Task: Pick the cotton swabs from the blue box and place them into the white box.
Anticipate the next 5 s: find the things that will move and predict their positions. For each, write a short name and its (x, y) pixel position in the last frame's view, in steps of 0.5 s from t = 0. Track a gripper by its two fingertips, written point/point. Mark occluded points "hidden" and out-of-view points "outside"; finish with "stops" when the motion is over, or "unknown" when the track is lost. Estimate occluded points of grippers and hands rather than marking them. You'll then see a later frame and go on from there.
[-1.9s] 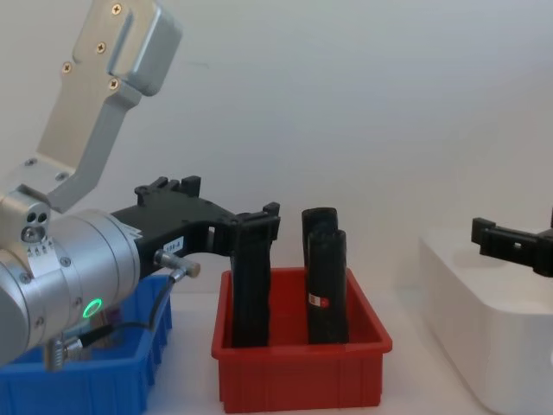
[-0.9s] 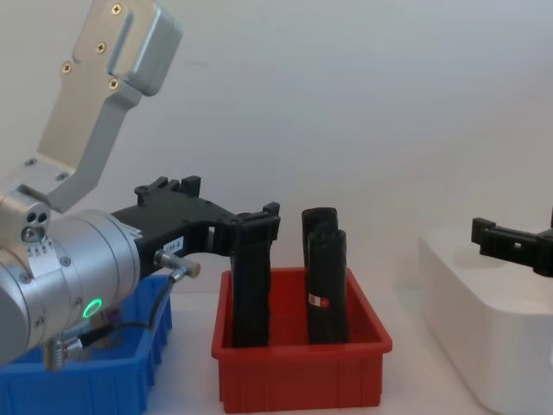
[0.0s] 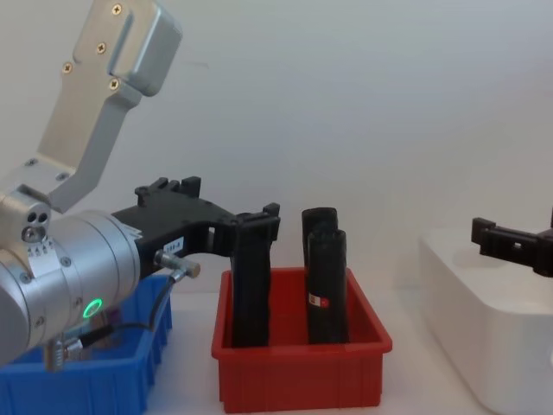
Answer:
cotton swab jar with blue lid: (67, 350) (67, 350) (67, 350) (67, 350) (67, 350) (67, 350) (67, 350) (71, 347) (81, 324) (105, 278) (147, 239)
left gripper: (272, 218)/(192, 188) (251, 233)/(171, 207) (200, 252)/(125, 233) (150, 271)/(79, 259) (127, 291)/(58, 283) (105, 310)/(41, 305) (99, 317)/(51, 313) (98, 317)/(61, 314) (109, 287)/(73, 285) (134, 234)/(99, 232) (178, 194)/(144, 192)

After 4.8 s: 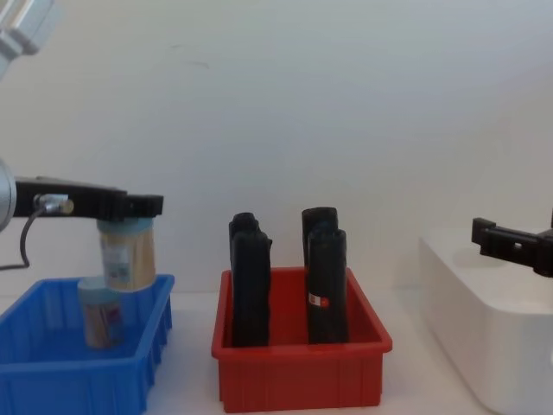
cotton swab jar with blue lid: (127, 249) (176, 223) (226, 217) (237, 216) (247, 215) stops
left gripper: (157, 206)/(123, 203) (209, 177)/(176, 176) (261, 168)/(230, 169) (272, 166)/(240, 167) (282, 164)/(251, 165) stops
right gripper: (480, 231)/(551, 218) (480, 231)/(551, 218) (480, 231)/(551, 218) (462, 232)/(536, 216) (445, 233)/(518, 214) (378, 236)/(447, 212) (320, 243)/(389, 214) (278, 253)/(349, 221) (247, 259)/(320, 227) (231, 259)/(310, 229) (220, 256)/(298, 226)

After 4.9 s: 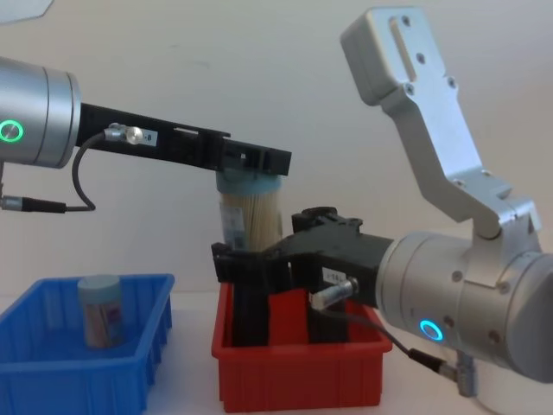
cotton swab jar with blue lid: (250, 214) (250, 214) (244, 213) (249, 213) (285, 211) (351, 214) (429, 216) (480, 218) (510, 229) (512, 323) hidden
right gripper: (220, 258)/(301, 227) (218, 249)/(288, 222) (217, 244)/(277, 221) (224, 244)/(282, 222) (257, 245)/(320, 220) (320, 249)/(384, 229) (399, 247)/(462, 232) (453, 246)/(512, 232) (485, 256)/(540, 243) (493, 272)/(551, 259) (489, 260)/(551, 246)

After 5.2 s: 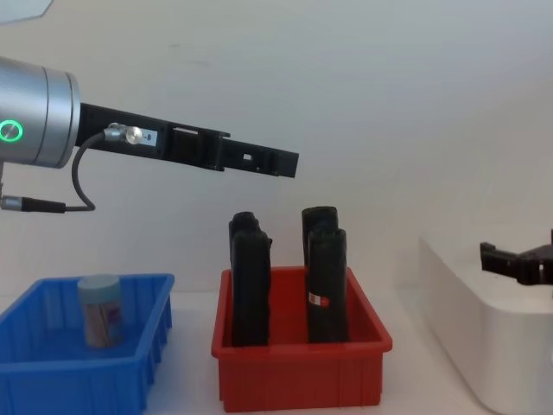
left gripper: (294, 165)/(248, 163) (293, 168)/(243, 162) (290, 182)/(230, 165) (284, 201)/(215, 176) (277, 212)/(202, 184) (272, 218)/(192, 188) stops
right gripper: (487, 255)/(551, 240) (495, 223)/(551, 211) (494, 222)/(551, 210) (488, 227)/(551, 214) (482, 230)/(551, 217) (480, 231)/(551, 218) (480, 231)/(551, 218) (471, 234)/(544, 220) (458, 239)/(530, 225) (417, 248)/(481, 232) (368, 258)/(423, 240)

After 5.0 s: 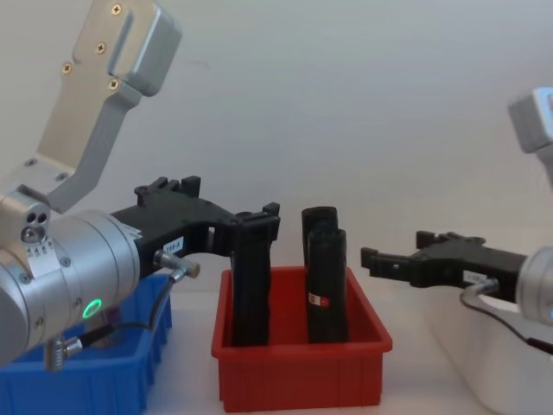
black garbage bag roll: (328, 303) (328, 303) (328, 303) (327, 302) (326, 297) (331, 273) (343, 232) (379, 199) (444, 180) (508, 178) (520, 259)
right gripper: (368, 258)/(423, 240) (341, 266)/(393, 248) (314, 275)/(363, 255) (301, 273)/(342, 256) (298, 263)/(334, 250) (308, 235)/(343, 225) (324, 192)/(360, 185) (361, 158)/(400, 154) (426, 137)/(466, 136) (489, 135)/(531, 134) (502, 142)/(548, 141)

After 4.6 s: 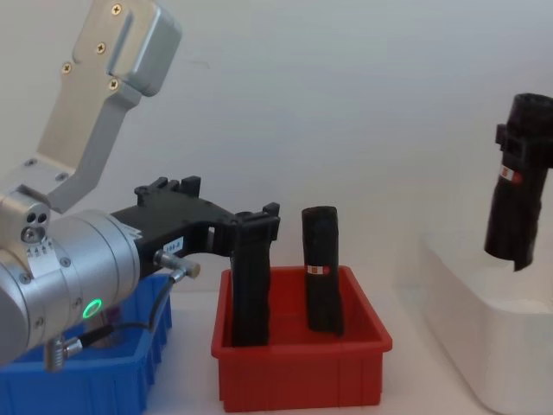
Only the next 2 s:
black garbage bag roll: (520, 178) (520, 279) (520, 339) stops
right gripper: (502, 135)/(543, 134) (501, 144)/(549, 143) (502, 148)/(551, 147) (503, 145)/(551, 144) (504, 144)/(551, 143)

